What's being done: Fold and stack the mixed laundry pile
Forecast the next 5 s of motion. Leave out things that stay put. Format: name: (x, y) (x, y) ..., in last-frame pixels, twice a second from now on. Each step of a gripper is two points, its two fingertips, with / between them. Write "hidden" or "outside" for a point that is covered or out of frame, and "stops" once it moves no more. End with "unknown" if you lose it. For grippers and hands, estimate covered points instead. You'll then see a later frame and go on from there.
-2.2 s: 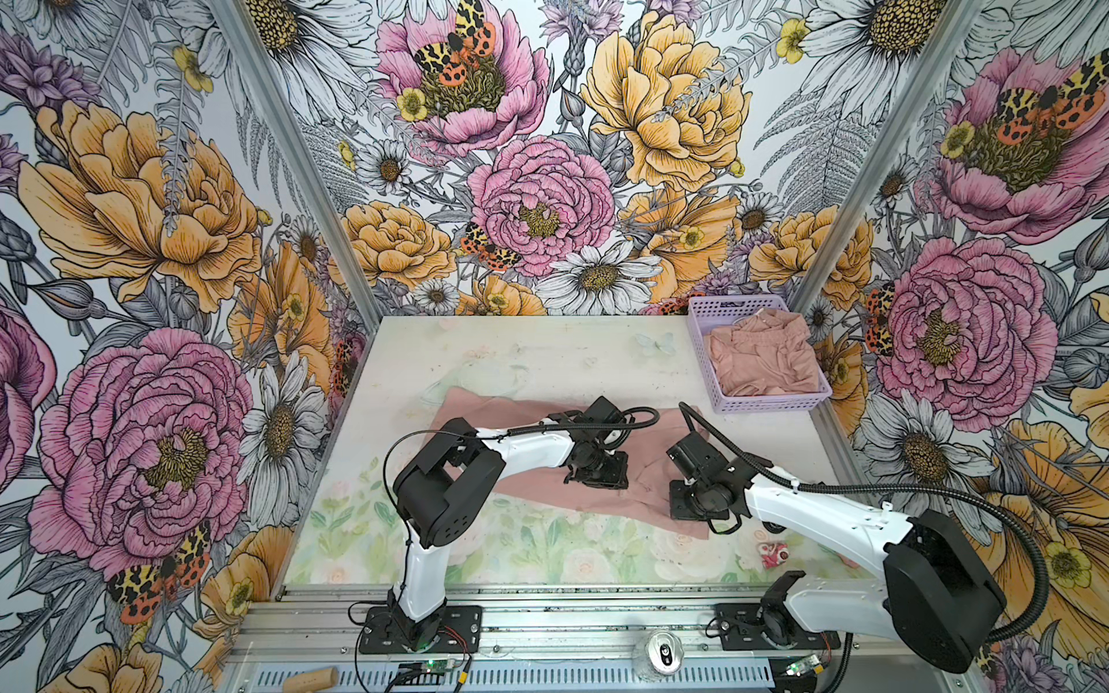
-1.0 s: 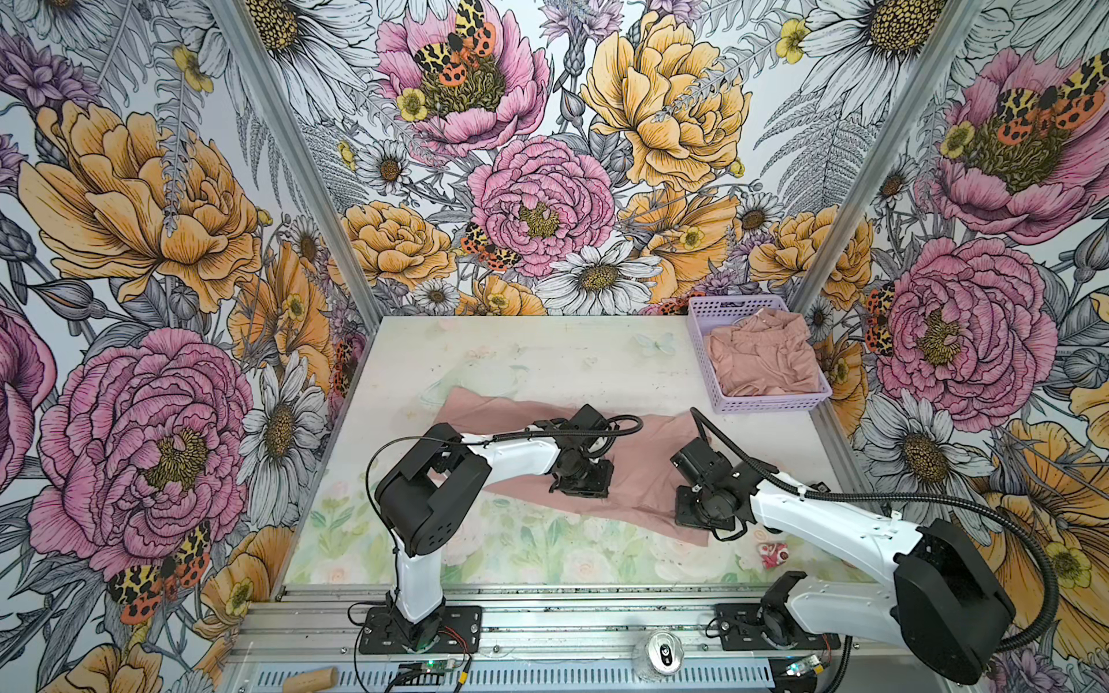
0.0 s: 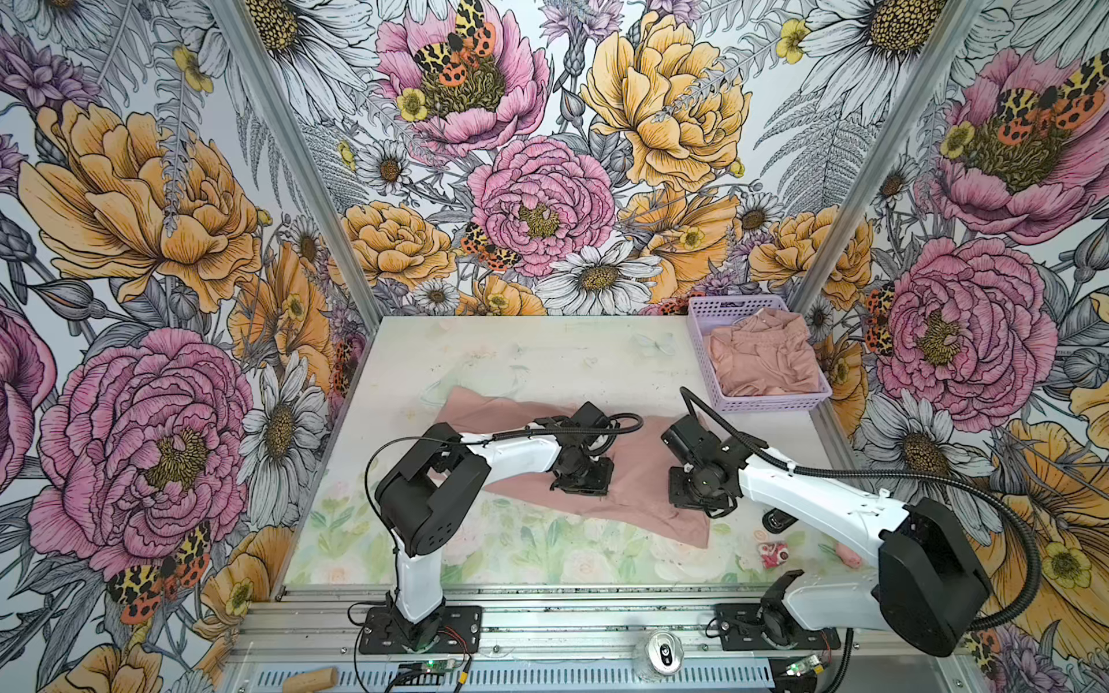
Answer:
pink printed T-shirt: (572, 464) (572, 464) (572, 464) (572, 464) (572, 464) (571, 463) (570, 462) (562, 456) (553, 450) stops
left gripper: (580, 489)/(589, 490) (580, 490)/(589, 492) (528, 437)/(547, 431) (470, 405)/(491, 397) (448, 398)/(459, 394) (446, 399)/(452, 397) (439, 400)/(445, 398) (424, 403)/(429, 401) (414, 403)/(419, 401) (409, 403)/(414, 401) (403, 401)/(417, 394)
right gripper: (688, 504)/(705, 506) (691, 521)/(709, 523) (684, 468)/(704, 471) (676, 437)/(697, 440) (676, 431)/(689, 433) (677, 430)/(684, 432) (674, 429)/(679, 430) (666, 418)/(671, 419) (664, 400)/(669, 402) stops

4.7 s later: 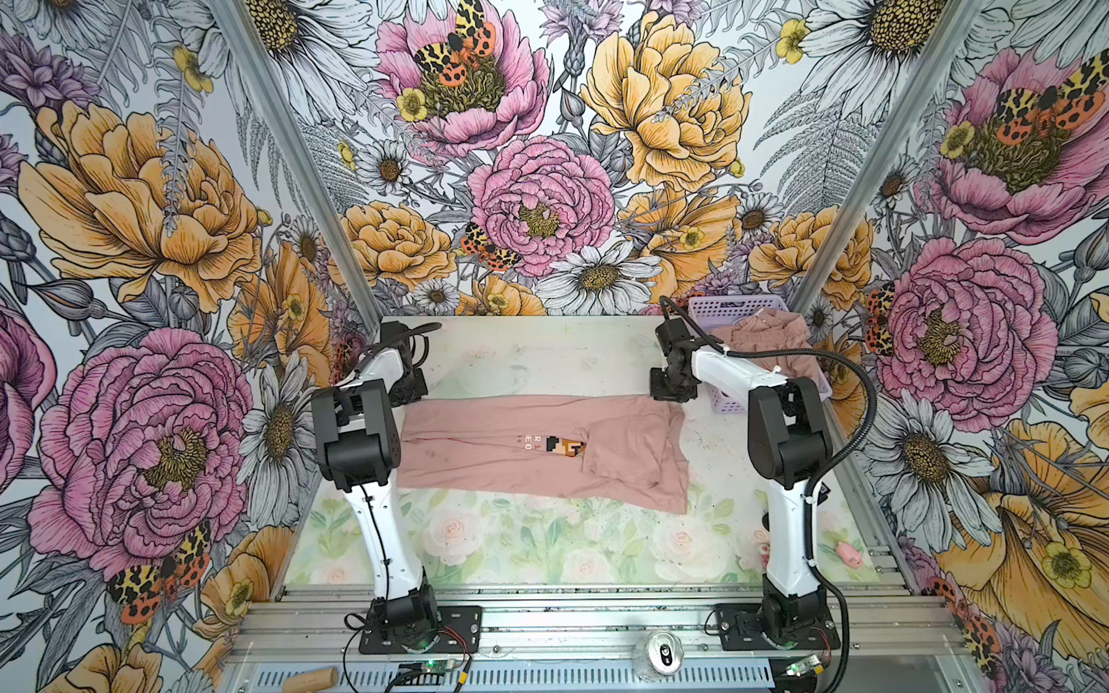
pink printed T-shirt: (549, 449) (548, 444) (548, 443) (549, 442) (541, 423) (538, 416) (538, 416) (541, 423) (550, 443) (551, 442) (560, 448)
left gripper: (407, 404)/(412, 402) (400, 398)/(419, 388) (428, 411)/(448, 404) (456, 423)/(477, 419) (457, 430)/(466, 428) (457, 426)/(464, 424) (458, 429)/(467, 426) (479, 450)/(487, 447) (495, 479)/(502, 476) (501, 450)/(509, 447) (530, 474)/(541, 470)
right gripper: (667, 398)/(672, 400) (659, 388)/(665, 390) (657, 406)/(665, 408) (655, 424)/(664, 426) (639, 381)/(648, 383) (641, 366)/(650, 367) (645, 371)/(653, 373) (636, 388)/(644, 390) (625, 366)/(633, 368) (612, 362)/(620, 364) (619, 369)/(628, 371)

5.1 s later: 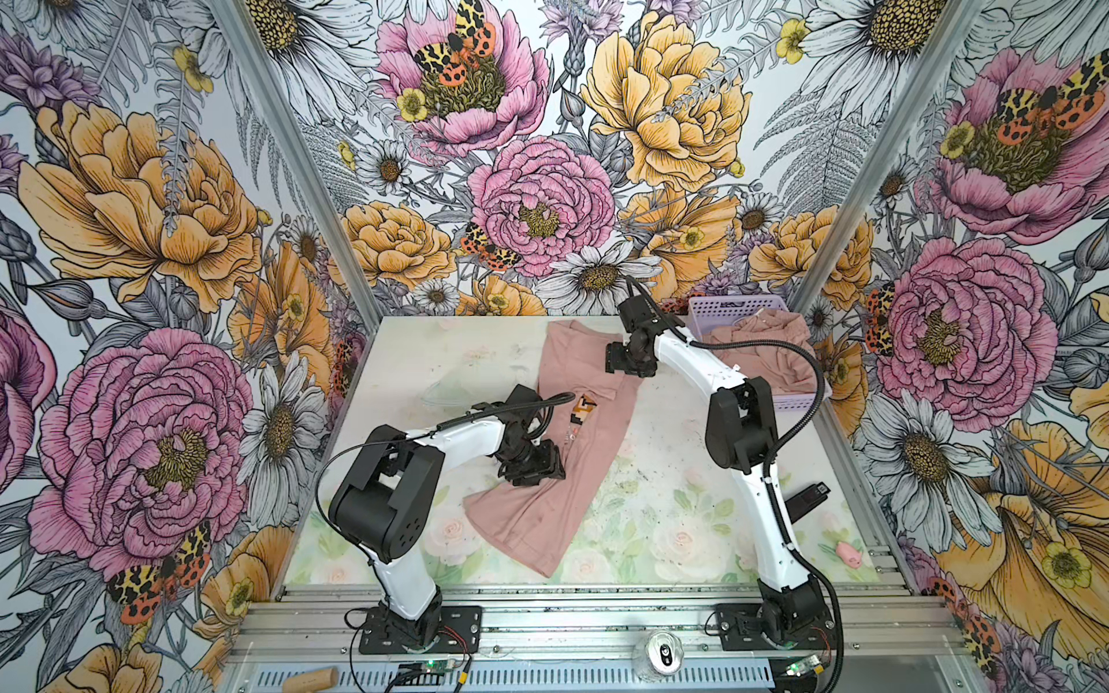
left gripper: (535, 478)/(548, 475) (507, 498)/(529, 485) (494, 508)/(522, 492) (494, 534)/(522, 518) (497, 546)/(525, 532) (497, 546)/(525, 532) (499, 548)/(523, 536) (500, 551)/(521, 540) (502, 560)/(520, 549) (500, 551)/(518, 541) (499, 551)/(517, 542)
right gripper: (620, 371)/(629, 372) (586, 356)/(594, 364) (586, 344)/(594, 355) (603, 388)/(622, 400) (616, 519)/(635, 527) (611, 540)/(628, 545) (614, 543)/(625, 548) stops

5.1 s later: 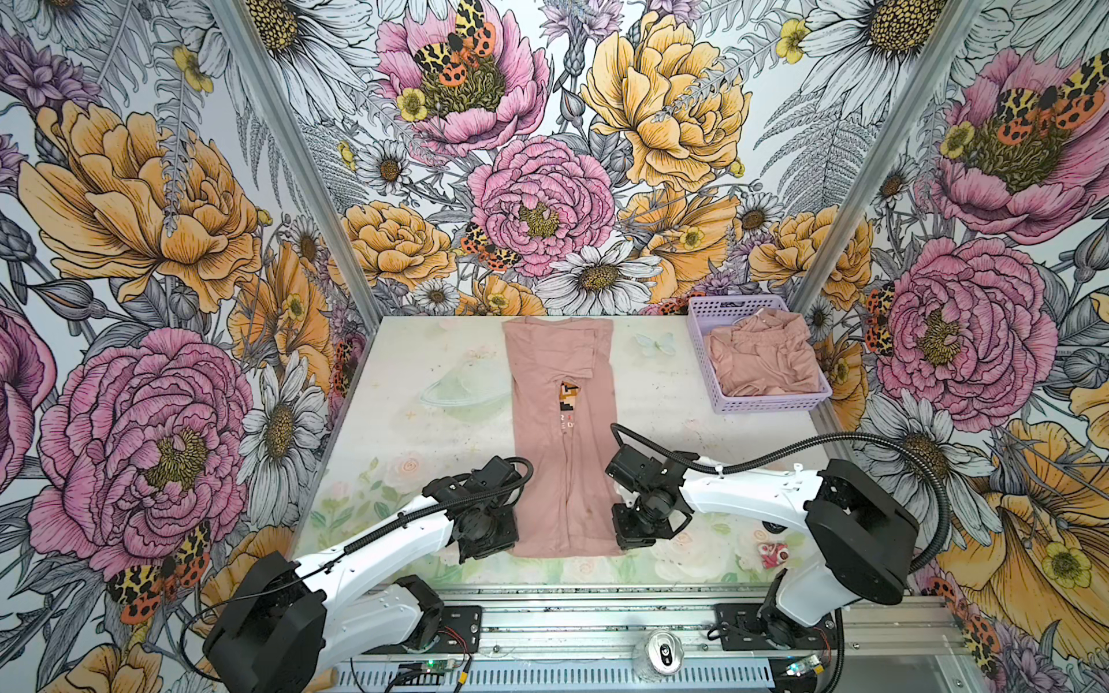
left gripper: (499, 551)/(516, 542) (509, 552)/(520, 547) (513, 560)/(521, 556) (506, 564)/(519, 556) (501, 560)/(520, 547) (508, 559)/(525, 548) (516, 558)/(528, 551) (522, 557)/(530, 551) (523, 556)/(529, 553) (519, 551)/(524, 547) (517, 498)/(522, 495)
right gripper: (619, 546)/(624, 549) (620, 546)/(625, 549) (621, 547)/(626, 551) (622, 549)/(627, 553) (621, 549)/(629, 553) (619, 547)/(632, 553) (619, 547)/(632, 553) (617, 547)/(629, 552) (618, 546)/(624, 549) (620, 536)/(625, 540) (613, 484)/(619, 488)

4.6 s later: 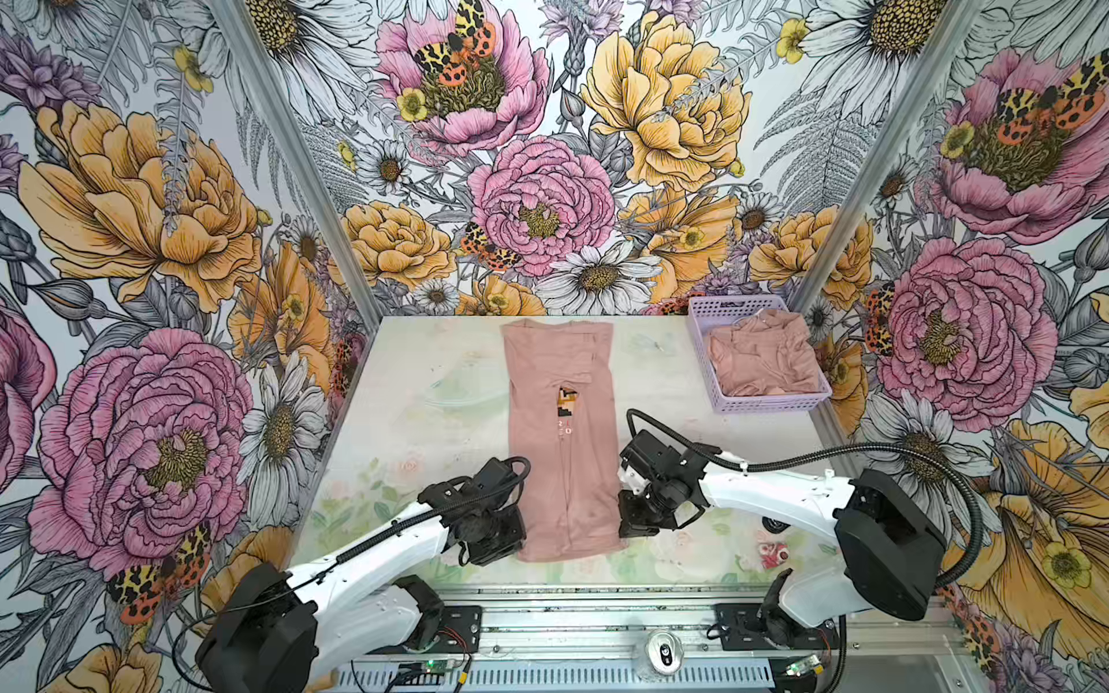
pink printed T-shirt: (563, 440) (562, 419) (561, 401) (561, 394) stops
left gripper: (518, 549)/(523, 546) (516, 486)/(521, 482) (514, 430)/(520, 427) (513, 409)/(518, 406) (512, 402)/(517, 398) (512, 399)/(517, 396) (503, 396)/(517, 387) (511, 414)/(534, 402) (518, 411)/(543, 400) (506, 392)/(529, 379) (491, 418)/(513, 405)
right gripper: (620, 534)/(626, 537) (612, 472)/(617, 475) (604, 416)/(610, 420) (603, 388)/(608, 392) (601, 384)/(606, 387) (602, 383)/(607, 386) (604, 382)/(618, 387) (586, 396)/(605, 403) (576, 389)/(594, 397) (586, 372)/(603, 382) (599, 400)/(616, 409)

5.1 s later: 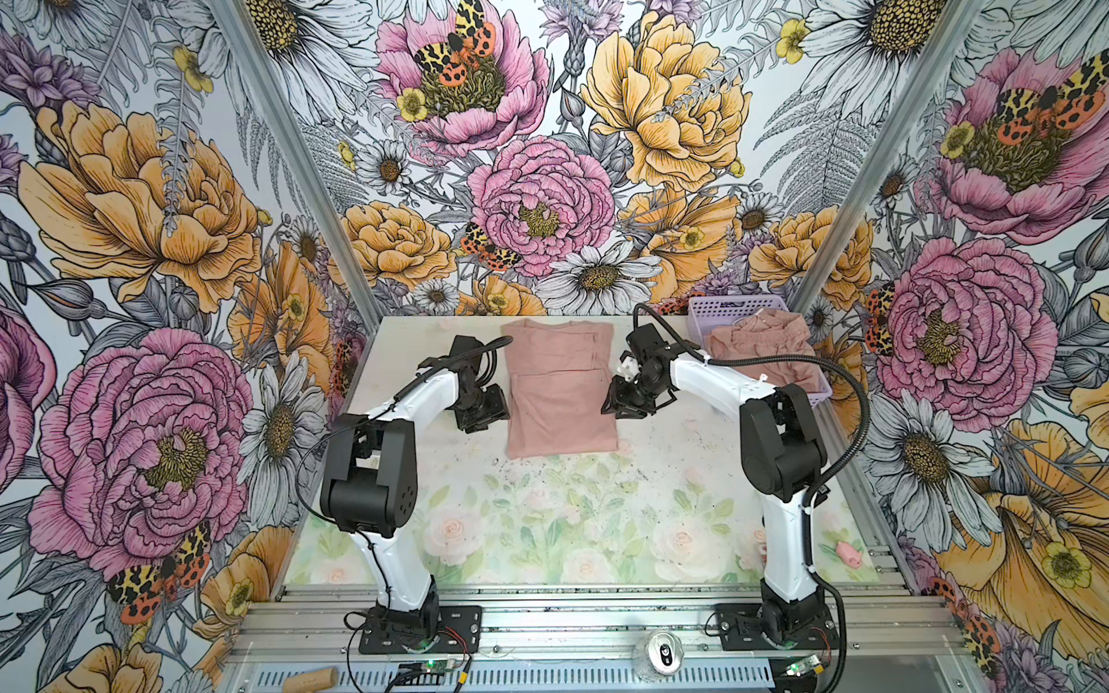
left gripper: (489, 428)/(509, 416) (499, 442)/(518, 431) (506, 447)/(513, 444) (501, 456)/(508, 452) (492, 452)/(511, 442) (496, 449)/(516, 437) (504, 452)/(523, 442) (504, 454)/(523, 444) (504, 457)/(522, 447) (507, 457)/(517, 451) (509, 457)/(515, 454)
right gripper: (601, 411)/(619, 419) (605, 426)/(620, 435) (610, 433)/(617, 437) (612, 437)/(619, 440) (612, 426)/(627, 433) (601, 433)/(620, 440) (605, 438)/(622, 445) stops

